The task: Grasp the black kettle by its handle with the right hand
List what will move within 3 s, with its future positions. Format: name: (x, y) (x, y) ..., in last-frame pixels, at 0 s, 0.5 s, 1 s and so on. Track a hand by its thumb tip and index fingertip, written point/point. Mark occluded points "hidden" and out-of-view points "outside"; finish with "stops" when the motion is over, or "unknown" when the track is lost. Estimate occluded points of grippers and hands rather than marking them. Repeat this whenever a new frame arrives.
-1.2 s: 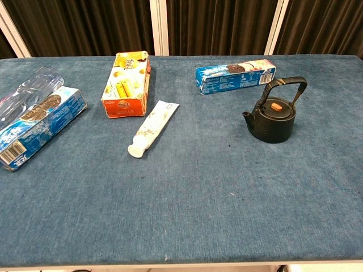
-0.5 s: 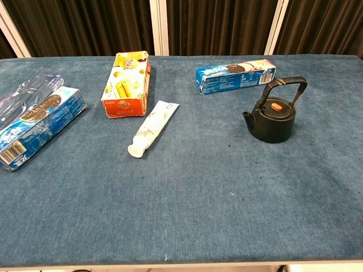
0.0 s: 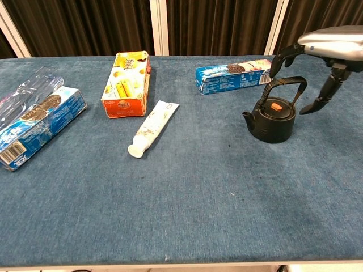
black kettle: (273, 114) (273, 114) (273, 114) (273, 116) (272, 115) (269, 106) (271, 95)
right robot hand: (301, 113)/(272, 76) (293, 118)/(277, 94) (288, 126)/(287, 105) (284, 133)/(292, 107) (278, 131)/(294, 101) (257, 104)/(286, 82) (256, 74)/(288, 63)

